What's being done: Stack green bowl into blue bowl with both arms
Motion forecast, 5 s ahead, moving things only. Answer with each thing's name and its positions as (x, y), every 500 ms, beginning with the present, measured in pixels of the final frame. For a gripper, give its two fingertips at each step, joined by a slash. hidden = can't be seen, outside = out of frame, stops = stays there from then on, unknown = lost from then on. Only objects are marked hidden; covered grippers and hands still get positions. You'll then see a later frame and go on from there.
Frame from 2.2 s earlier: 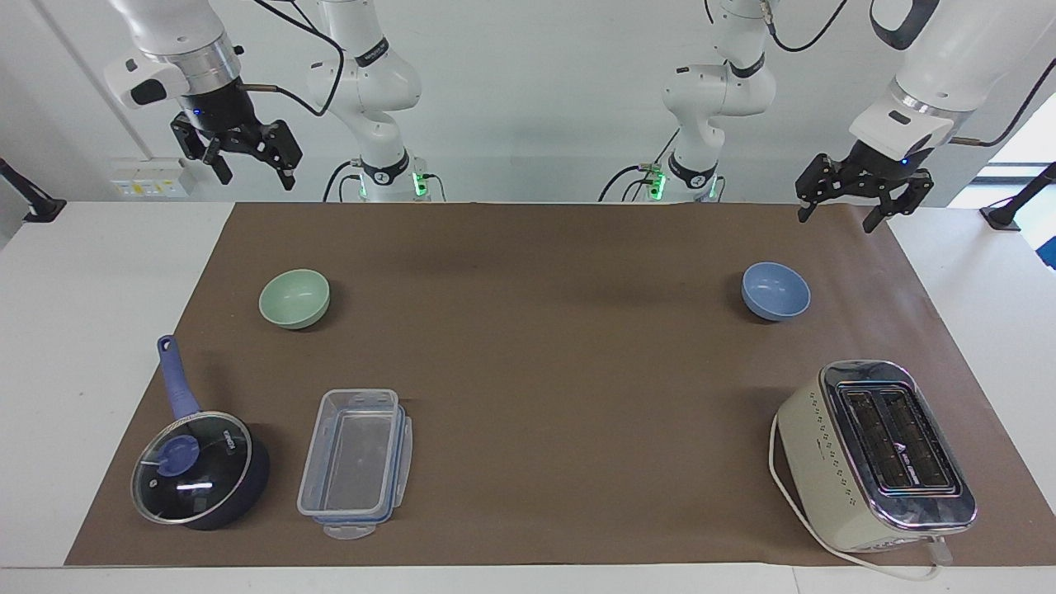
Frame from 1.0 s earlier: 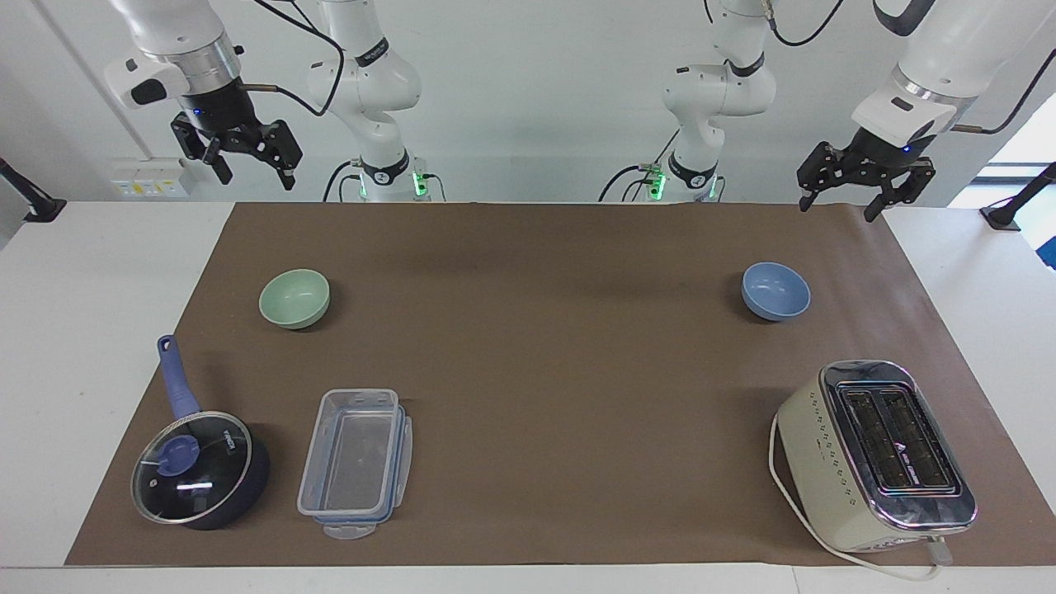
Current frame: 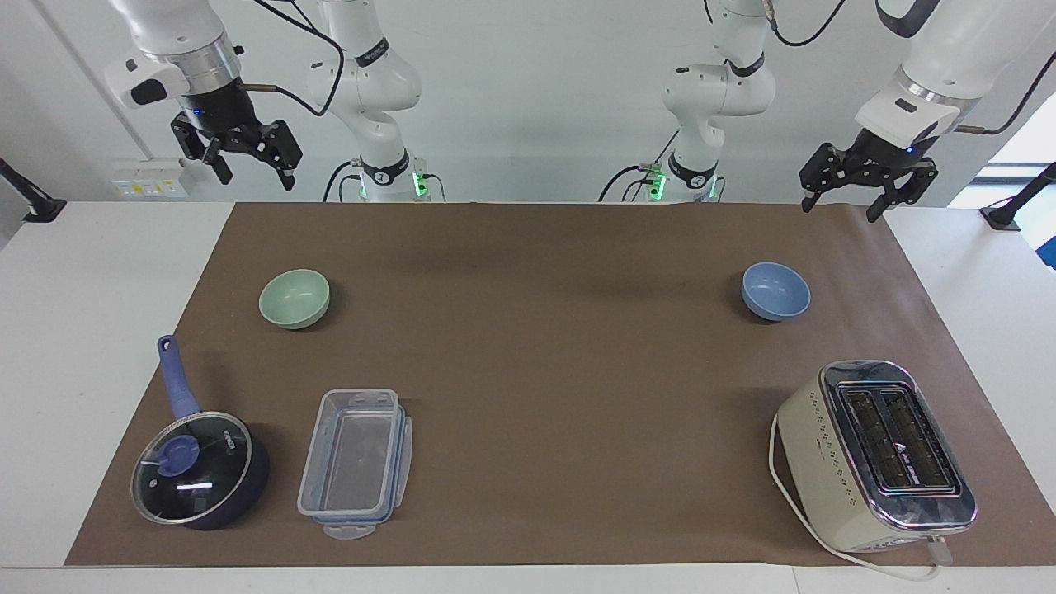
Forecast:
blue bowl: (776, 290) (776, 290) (776, 290) (776, 290) (776, 290) (776, 290) (773, 286) (771, 281) (755, 279) (707, 275) (647, 273)
robot's left gripper: (814, 209)/(874, 217) (828, 215)/(886, 223) (832, 237)/(885, 244) (824, 251)/(870, 260) (804, 268)/(843, 276) (790, 277)/(824, 283) (788, 280)/(817, 285) (799, 284)/(801, 285) (795, 286)/(797, 287) (730, 280)/(732, 280) (653, 277)/(654, 277)

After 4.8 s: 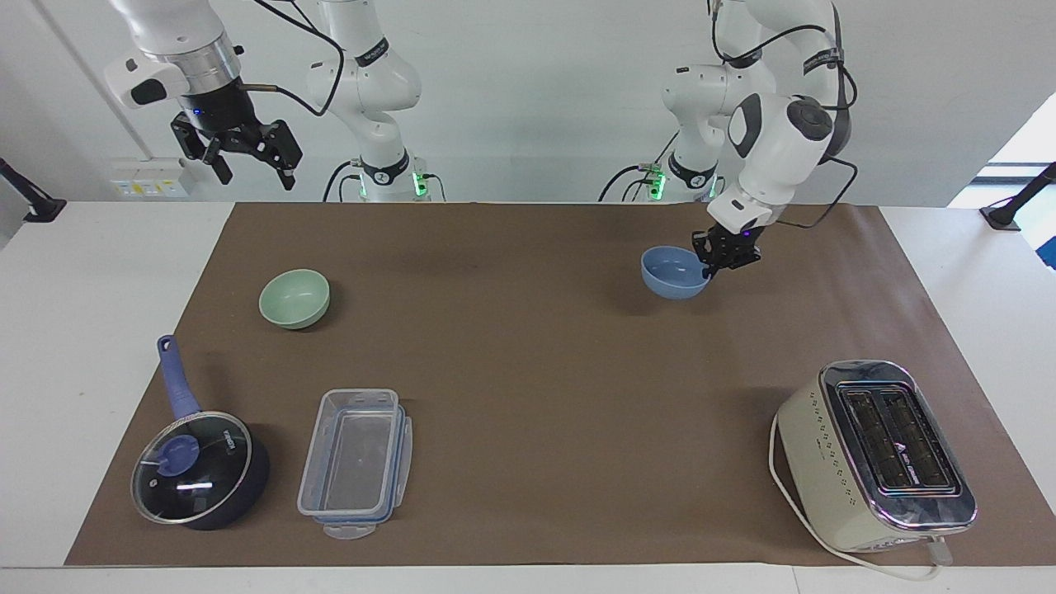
blue bowl: (675, 272) (619, 275) (576, 289) (571, 298) stops
robot's left gripper: (694, 276)/(696, 276) (616, 280)/(618, 280) (599, 296)/(601, 296) (588, 296)/(614, 297) (632, 297)/(678, 302) (722, 285)/(774, 295) (795, 244)/(854, 257) (802, 229)/(862, 242) (800, 231)/(860, 244) (795, 231)/(856, 244) (791, 229)/(851, 243)
robot's right gripper: (230, 180)/(288, 186) (230, 180)/(288, 186) (230, 180)/(288, 186) (230, 180)/(288, 186) (230, 180)/(288, 186) (228, 196)/(288, 199) (234, 253)/(290, 250) (230, 296)/(280, 291) (242, 301)/(287, 299) (249, 304)/(292, 302) (266, 307)/(275, 307)

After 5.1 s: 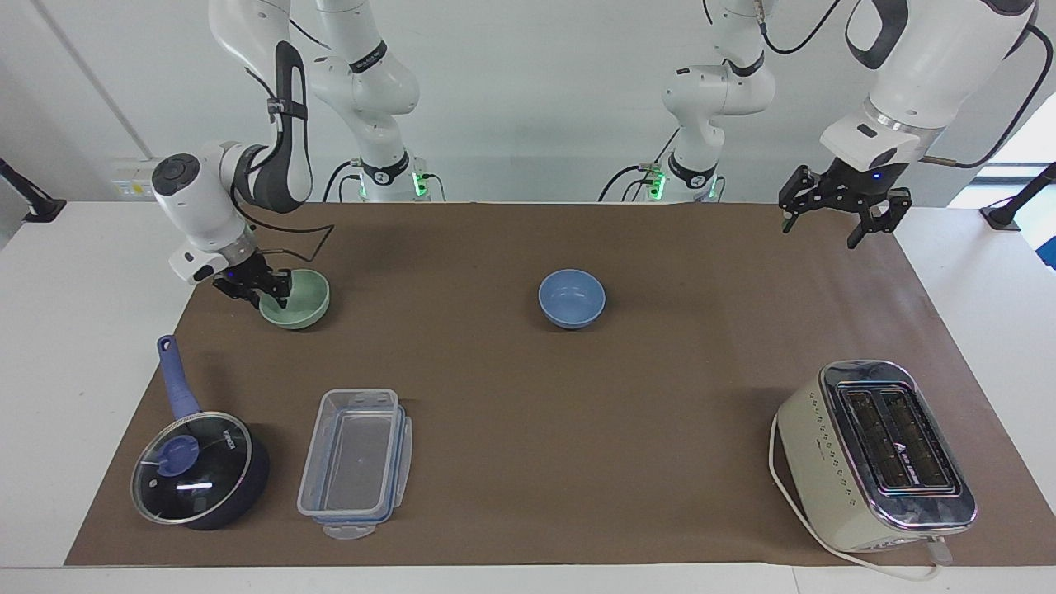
green bowl: (294, 299) (306, 282) (349, 277) (492, 272) (555, 274) (570, 281) (578, 282) (576, 284) (576, 285) (574, 288) (571, 293)
robot's right gripper: (267, 308)/(270, 308) (266, 288)/(268, 287) (335, 286)/(338, 285) (452, 279)/(454, 278) (516, 278)/(519, 278) (533, 285)/(535, 284) (544, 287)/(546, 287) (542, 289)/(544, 288) (541, 289)/(543, 289) (541, 293)/(543, 293) (532, 294)/(551, 291)

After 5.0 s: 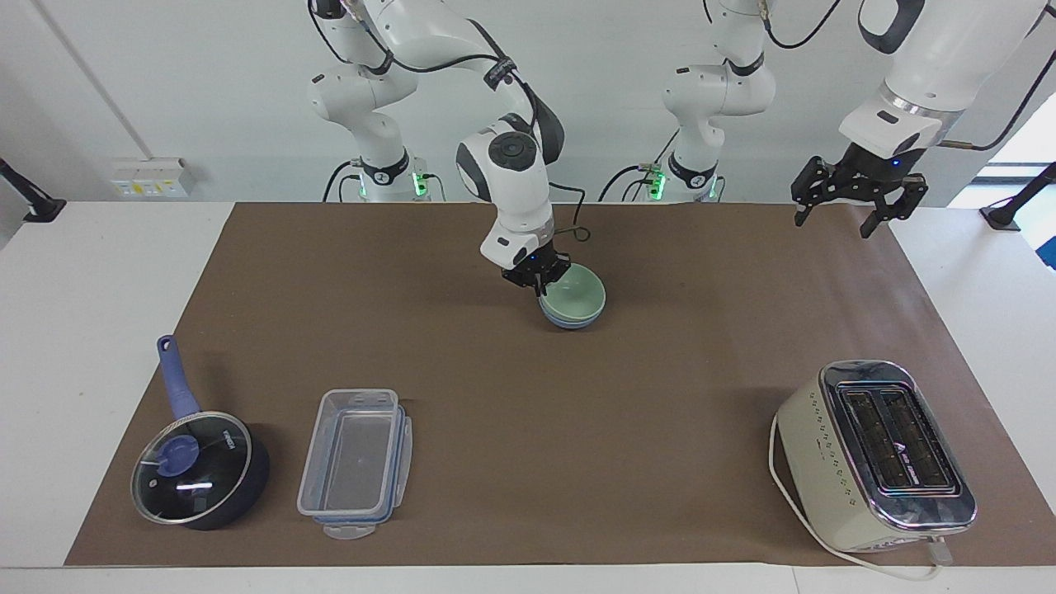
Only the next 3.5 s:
robot's right gripper: (531, 294)/(553, 291) (480, 290)/(528, 286) (392, 272)/(445, 274) (318, 224)/(373, 229) (245, 191)/(301, 199) (236, 189)/(290, 197) (225, 185)/(282, 194) (228, 178)/(285, 187)

